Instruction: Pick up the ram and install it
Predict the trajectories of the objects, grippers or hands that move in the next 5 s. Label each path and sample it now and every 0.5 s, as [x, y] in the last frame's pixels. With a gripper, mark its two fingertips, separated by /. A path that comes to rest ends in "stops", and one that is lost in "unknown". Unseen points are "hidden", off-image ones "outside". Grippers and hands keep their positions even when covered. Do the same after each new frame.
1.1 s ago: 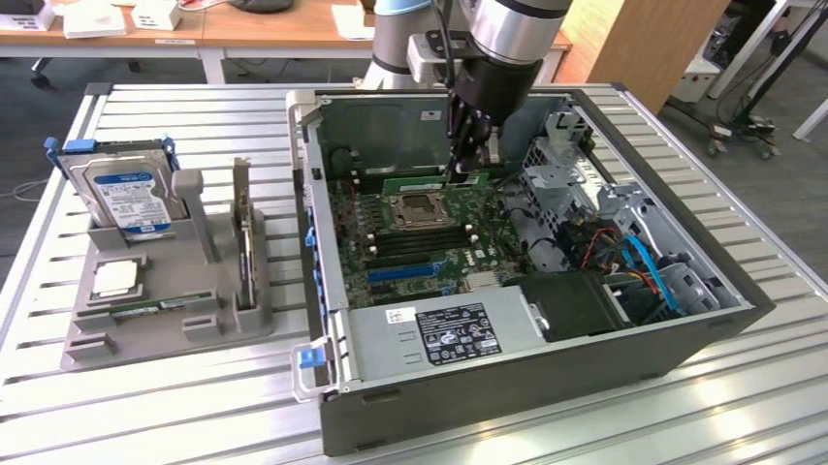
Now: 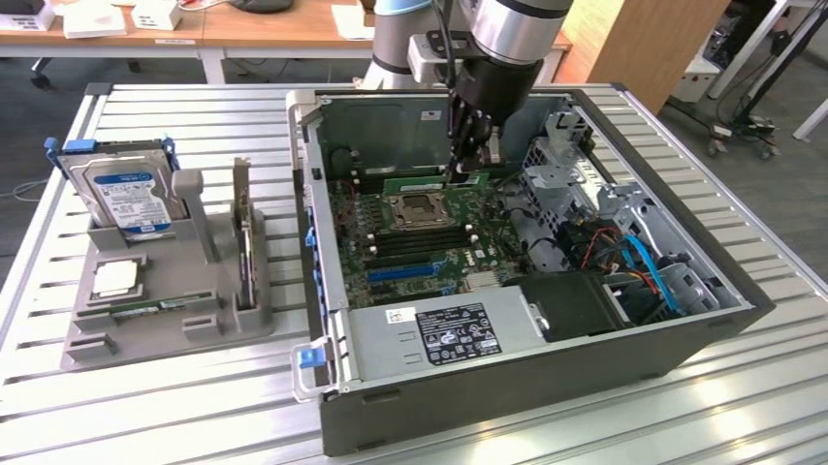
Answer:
green RAM stick: [436, 183] [436, 184] [436, 186] [436, 188] [436, 191] [435, 193] [435, 196] stops
gripper: [454, 178]/[455, 180] [454, 179]/[454, 180] [454, 180]/[454, 181] [453, 182]/[454, 183] [453, 184]/[453, 185] [452, 187]/[452, 188] [451, 189]/[452, 190] stops

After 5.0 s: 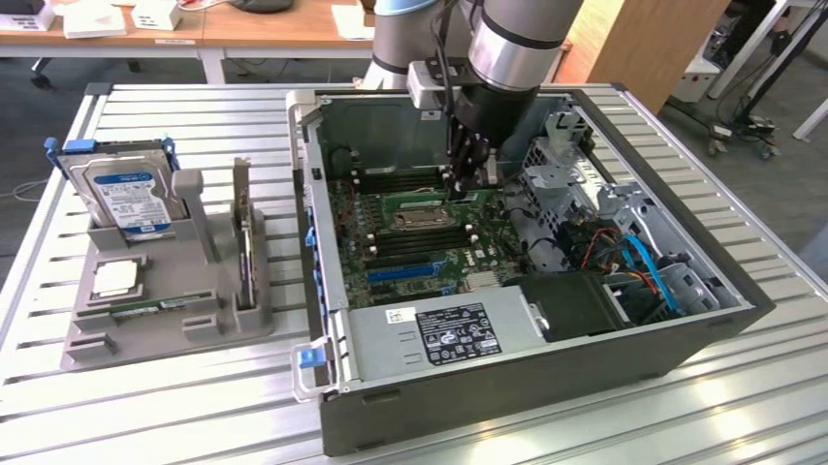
green RAM stick: [437, 201] [436, 206] [436, 208] [436, 208] [435, 210] [435, 212] [435, 213] [435, 214] [435, 215] stops
gripper: [453, 196]/[453, 197] [453, 196]/[453, 198] [451, 203]/[451, 204] [451, 203]/[451, 204] [450, 205]/[451, 206] [450, 207]/[450, 208] [450, 208]/[450, 209] [450, 209]/[451, 210] stops

